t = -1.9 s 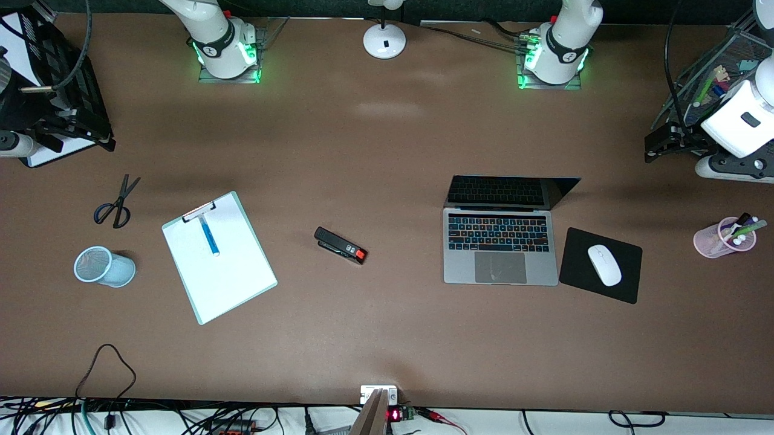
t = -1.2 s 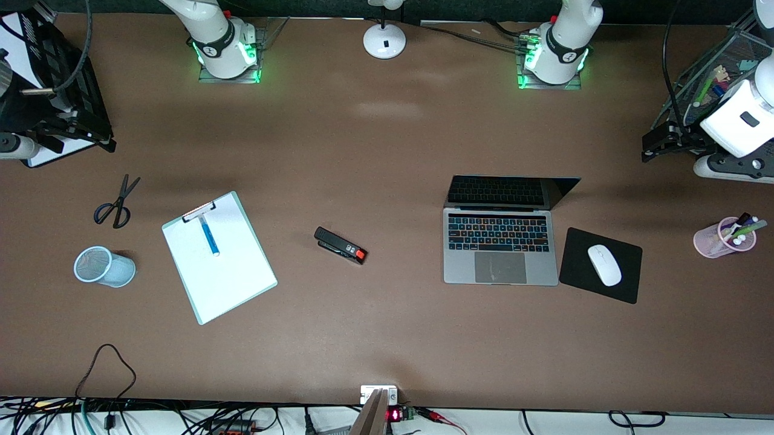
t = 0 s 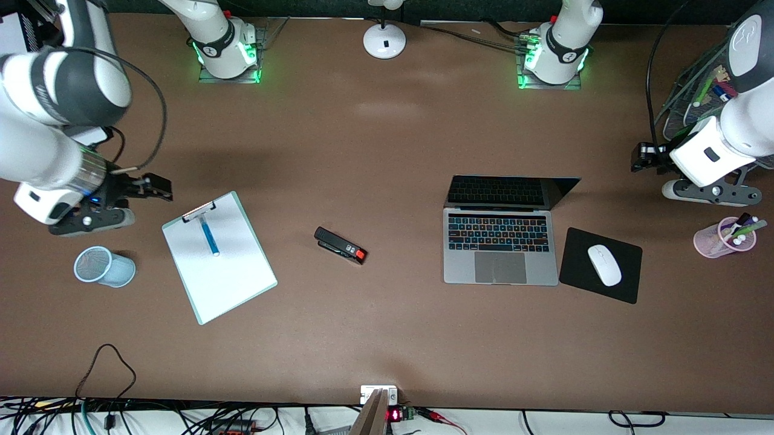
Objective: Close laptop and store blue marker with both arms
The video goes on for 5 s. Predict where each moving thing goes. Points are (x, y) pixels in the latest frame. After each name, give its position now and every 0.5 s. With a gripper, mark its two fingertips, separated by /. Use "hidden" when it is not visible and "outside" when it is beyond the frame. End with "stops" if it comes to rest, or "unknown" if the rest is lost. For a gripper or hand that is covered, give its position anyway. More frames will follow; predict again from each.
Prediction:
blue marker: (209, 234) (209, 234) (209, 234) (209, 234) (209, 234) (209, 234) (209, 234) (209, 234) (201, 239) (174, 243) (136, 242)
robot's left gripper: (631, 168)/(655, 170) (642, 169)/(642, 169) (640, 165)/(640, 165) (618, 158)/(619, 159) (586, 141)/(586, 142) (546, 149)/(547, 149) (527, 160)/(527, 160) (519, 171)/(520, 171) (511, 177)/(511, 177) (509, 184)/(509, 184) (505, 194)/(505, 194)
robot's right gripper: (130, 206)/(170, 198) (156, 229)/(192, 216) (178, 250)/(208, 234) (195, 255)/(216, 242) (203, 255)/(221, 244) (207, 255)/(221, 246) (211, 253)/(218, 248) (212, 254)/(218, 250) (209, 258)/(214, 255) (184, 262)/(190, 258) (145, 251)/(151, 245)

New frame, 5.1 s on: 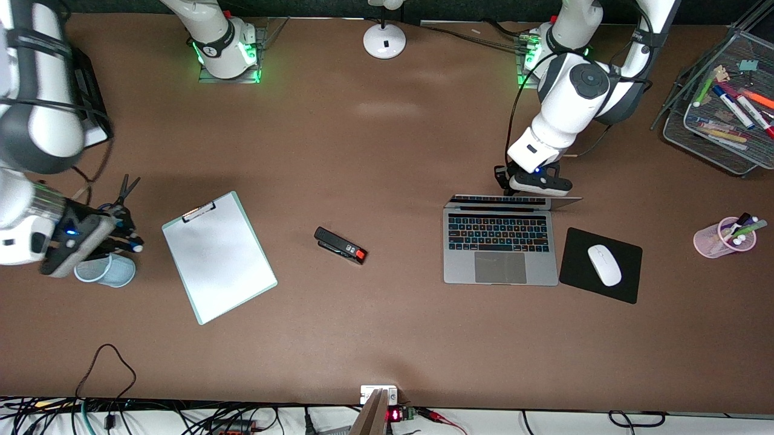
blue marker: (127, 242) (75, 244) (53, 248) (53, 252) (72, 259) (85, 256) (96, 260) (105, 265) stops
robot's left gripper: (504, 196)/(504, 196) (501, 209)/(502, 209) (506, 225)/(507, 226) (510, 241)/(510, 241) (509, 255)/(509, 255) (503, 264)/(503, 264) (504, 274)/(504, 274) (500, 273)/(500, 273) (503, 276)/(504, 276) (516, 277)/(517, 278) (534, 251)/(535, 251)
robot's right gripper: (136, 249)/(141, 243) (90, 249)/(95, 242) (71, 251)/(76, 244) (62, 258)/(67, 251) (82, 265)/(87, 258) (90, 261)/(95, 255) (90, 259)/(95, 252) (75, 268)/(95, 236) (56, 259)/(72, 222) (72, 253)/(85, 216) (81, 252)/(104, 219)

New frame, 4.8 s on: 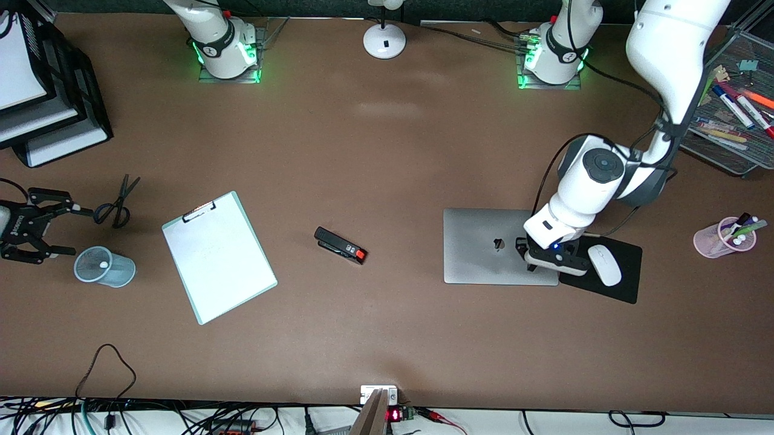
robot's left gripper: (527, 267)/(528, 268) (543, 232)/(545, 233) (545, 198)/(569, 203) (544, 178)/(586, 185) (553, 152)/(600, 158) (587, 140)/(635, 150) (627, 135)/(676, 145) (634, 159)/(686, 163) stops
robot's right gripper: (79, 251)/(95, 216) (87, 248)/(115, 218) (109, 232)/(146, 213) (115, 196)/(159, 185) (100, 167)/(148, 158) (69, 146)/(118, 140) (57, 144)/(107, 139) (59, 149)/(109, 145) (65, 150)/(114, 148) (73, 146)/(120, 144) (73, 146)/(120, 144)

